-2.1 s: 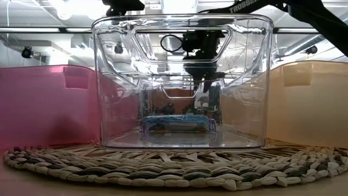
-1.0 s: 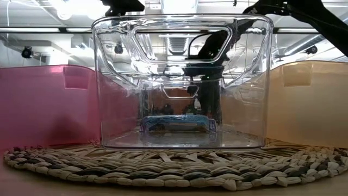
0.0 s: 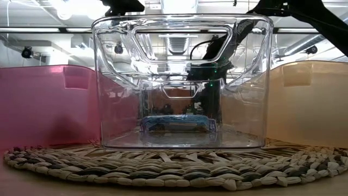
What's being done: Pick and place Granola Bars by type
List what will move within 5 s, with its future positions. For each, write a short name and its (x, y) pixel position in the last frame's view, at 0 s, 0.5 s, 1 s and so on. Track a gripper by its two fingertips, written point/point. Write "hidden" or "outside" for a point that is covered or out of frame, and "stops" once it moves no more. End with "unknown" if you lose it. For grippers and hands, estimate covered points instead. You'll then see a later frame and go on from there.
dark blue wrapped granola bar: hidden hidden hidden (209, 117) (222, 76) (264, 27) (288, 19) (306, 20) hidden hidden hidden
robot's right gripper: (211, 127)/(219, 127) (211, 127)/(220, 127) (214, 128)/(219, 128) (216, 121)/(218, 121) (226, 82)/(228, 83) (255, 38)/(256, 40) (294, 12)/(293, 16) outside/(346, 24) outside (347, 16)/(334, 39) (257, 22)/(256, 26)

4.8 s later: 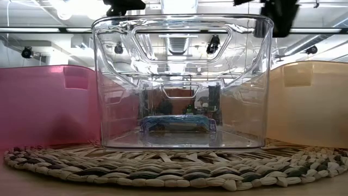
robot's left gripper: (142, 5)/(142, 5) (142, 5)/(142, 5) (142, 5)/(142, 5) (143, 5)/(143, 5) (143, 5)/(143, 5) (143, 4)/(143, 4) (143, 17)/(143, 17) (140, 27)/(140, 27) (142, 28)/(142, 28) (151, 34)/(151, 34) (166, 37)/(166, 35)
robot's right gripper: (289, 21)/(285, 33) (228, 16)/(228, 16) (204, 4)/(204, 4) outside outside (190, 1)/(190, 1) (203, 6)/(203, 6) (209, 2)/(209, 2) (215, 9)/(215, 9) (232, 19)/(232, 19) (232, 23)/(232, 23)

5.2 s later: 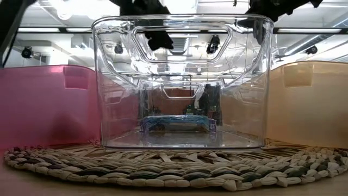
blue and purple granola bar: hidden hidden hidden hidden hidden hidden (169, 111) (172, 65) (181, 37) (187, 51) (180, 123)
robot's left gripper: (171, 44)/(170, 40) (169, 79)/(166, 77) (167, 104)/(162, 104) (166, 116)/(160, 118) (165, 122)/(159, 123) (162, 122)/(160, 122) (158, 112)/(157, 112) (156, 71)/(156, 71) (165, 37)/(165, 36) (166, 50)/(166, 48) (156, 74)/(155, 69)

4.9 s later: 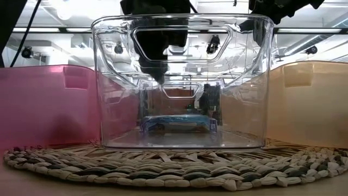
robot's left gripper: (157, 72)/(157, 68) (160, 72)/(159, 65) (175, 47)/(175, 47) (172, 11)/(172, 11) (151, 13)/(151, 13) (146, 11)/(146, 11) (146, 13)/(146, 13) (146, 13)/(146, 13) (146, 13)/(146, 13) (141, 14)/(141, 14) (134, 7)/(134, 7)
robot's right gripper: (238, 29)/(238, 30) (238, 29)/(238, 29) (238, 29)/(238, 29) (231, 28)/(231, 28) (204, 39)/(204, 40) (190, 51)/(190, 51) (187, 62)/(187, 62) (185, 73)/(185, 73) (176, 88)/(176, 88) (172, 100)/(177, 104) (179, 109)/(185, 111)

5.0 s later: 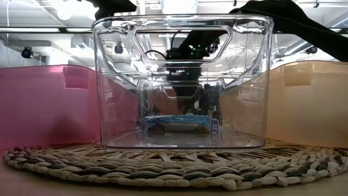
granola bar with nutrition label: hidden hidden hidden hidden hidden hidden hidden hidden (173, 36) (182, 39) (187, 42)
robot's right gripper: (179, 109)/(185, 111) (181, 117)/(186, 118) (186, 127)/(192, 128) (182, 126)/(187, 127) (184, 127)/(186, 127) (179, 110)/(181, 110) (176, 75)/(177, 76) (183, 45)/(184, 48) (190, 30)/(190, 34) (210, 34)/(210, 39) (224, 37)/(222, 42)

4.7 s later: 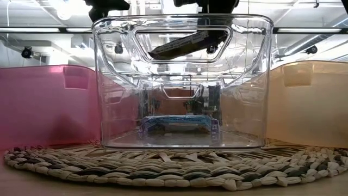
granola bar with nutrition label: (186, 45) (187, 41) (188, 37) (184, 33) (185, 59) (187, 126) stops
robot's left gripper: (127, 6)/(127, 6) (127, 6)/(127, 6) (127, 6)/(127, 6) (127, 6)/(127, 6) (127, 6)/(127, 6) (127, 6)/(127, 6) (127, 6)/(127, 6) (131, 7)/(131, 7) (150, 13)/(150, 13) (162, 44)/(162, 44) (177, 59)/(176, 55)
robot's right gripper: (215, 40)/(214, 44) (234, 37)/(232, 41) (229, 38)/(226, 43) (210, 35)/(207, 39) (218, 49)/(214, 53) (219, 44)/(210, 56) (194, 32)/(192, 37) (199, 11)/(199, 11) (208, 7)/(208, 7) (210, 13)/(210, 13) (212, 15)/(212, 15)

